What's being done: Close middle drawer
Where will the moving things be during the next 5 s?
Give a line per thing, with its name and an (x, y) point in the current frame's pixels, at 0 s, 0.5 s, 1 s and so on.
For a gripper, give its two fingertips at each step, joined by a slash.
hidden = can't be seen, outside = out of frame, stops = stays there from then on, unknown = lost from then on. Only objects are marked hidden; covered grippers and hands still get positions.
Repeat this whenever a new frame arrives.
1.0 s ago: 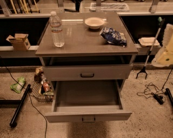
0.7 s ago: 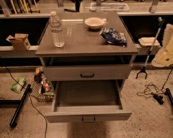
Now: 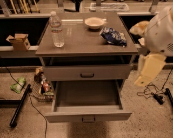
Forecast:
robot gripper: (131, 31)/(137, 84) (115, 53)/(119, 98) (100, 74)/(100, 112) (102, 77)/(102, 113) (107, 86)/(107, 120) (110, 96)/(112, 124) (110, 108)/(111, 122) (110, 112)/(110, 117) (109, 116)/(109, 118) (108, 120)/(109, 122) (107, 120)/(108, 122)

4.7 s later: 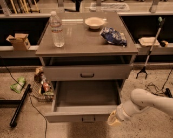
gray drawer with black handle: (88, 102) (88, 102) (88, 101) (88, 100) (88, 97) (88, 95) (88, 93) (87, 91) (87, 90) (87, 88) (87, 86)
robot gripper: (108, 122)/(109, 124) (107, 120)/(108, 122) (107, 119)/(108, 120) (107, 116)/(108, 121) (106, 110)/(111, 124) (106, 104)/(113, 126) (105, 101)/(111, 121) (104, 100)/(107, 111) (103, 99)/(103, 101) (103, 95)/(104, 104) (105, 90)/(108, 108)

